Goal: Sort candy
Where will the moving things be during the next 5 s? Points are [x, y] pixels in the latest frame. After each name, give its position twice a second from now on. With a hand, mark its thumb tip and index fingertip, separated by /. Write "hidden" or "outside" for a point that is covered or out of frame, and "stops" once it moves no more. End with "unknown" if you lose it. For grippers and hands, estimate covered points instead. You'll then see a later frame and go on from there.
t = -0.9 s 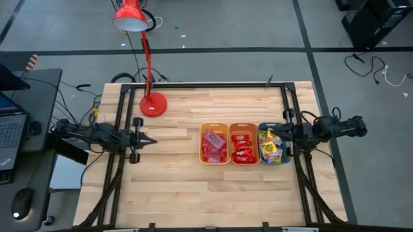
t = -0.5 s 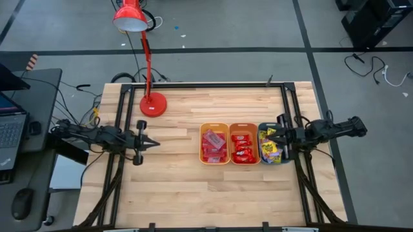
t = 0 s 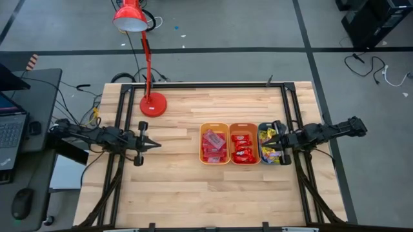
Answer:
human hand: outside outside outside outside outside outside outside outside outside [1, 226]/[4, 215] [4, 215]/[11, 203]

